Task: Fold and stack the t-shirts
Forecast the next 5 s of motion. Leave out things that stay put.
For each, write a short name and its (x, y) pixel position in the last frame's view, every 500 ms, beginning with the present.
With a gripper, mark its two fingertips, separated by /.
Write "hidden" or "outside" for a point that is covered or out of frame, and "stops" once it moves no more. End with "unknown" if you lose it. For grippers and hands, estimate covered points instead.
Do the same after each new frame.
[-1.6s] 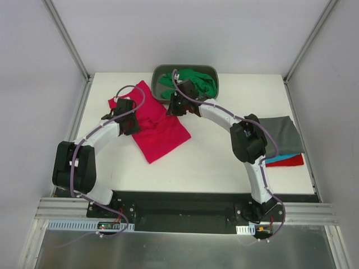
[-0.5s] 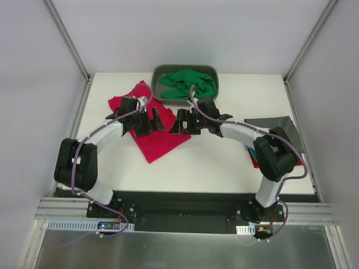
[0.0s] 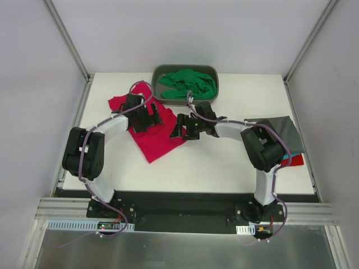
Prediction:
magenta t-shirt: (150, 122) (150, 122) (150, 122) (150, 122) (150, 122) (155, 127) (172, 144) (187, 151) (189, 148) (185, 145) (183, 142)
robot's left gripper: (147, 129)/(162, 122) (126, 125)/(142, 115) (143, 146)/(161, 141) (141, 164)/(151, 158) (150, 158)/(151, 158) (154, 161)/(154, 161) (174, 180)/(174, 180) (181, 178)/(182, 178) (176, 167)/(176, 167) (163, 149)/(163, 149) (156, 138)/(156, 137)
robot's right gripper: (170, 137)/(182, 139) (172, 136)/(184, 138) (179, 134)/(192, 136) (181, 137)/(194, 139) (182, 134)/(190, 137) (190, 139)/(190, 139) (214, 163)/(214, 163) (230, 159)/(230, 159) (223, 144)/(223, 144) (209, 123)/(209, 123) (200, 114)/(200, 114)

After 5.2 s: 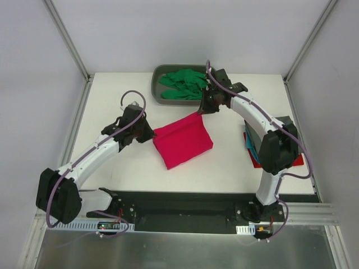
magenta t-shirt: (183, 140) (182, 139) (181, 138) (181, 139) (180, 145) (179, 151) (179, 151) (178, 150) (179, 149) (212, 141) (235, 129)
robot's left gripper: (155, 135)/(155, 134) (155, 133)/(156, 133) (151, 133)/(167, 124) (160, 145)/(175, 137) (155, 145)/(170, 137) (146, 150)/(163, 143) (143, 155)/(160, 148) (142, 156)/(158, 149) (139, 156)/(156, 150) (132, 154)/(149, 147) (130, 150)/(147, 142)
robot's right gripper: (200, 113)/(200, 113) (197, 112)/(198, 112) (190, 115)/(205, 117) (188, 140)/(201, 144) (182, 155)/(196, 157) (193, 158)/(209, 158) (193, 152)/(210, 152) (192, 157)/(205, 156) (193, 154)/(194, 154) (228, 139)/(228, 139) (253, 122)/(254, 122)

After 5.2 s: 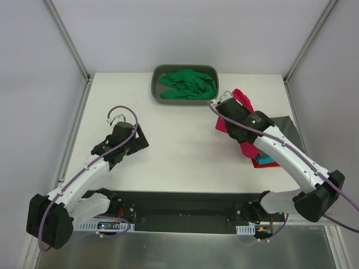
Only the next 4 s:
magenta t-shirt: (241, 124) (258, 122) (265, 130) (269, 134) (271, 136) (271, 136) (276, 136) stops
robot's right gripper: (257, 119)/(258, 118) (275, 117)/(275, 116) (286, 123)/(286, 123) (290, 129)/(294, 129) (286, 131)/(308, 130) (281, 130)/(297, 143) (278, 134)/(292, 147) (251, 129)/(269, 135) (232, 152)/(249, 153)

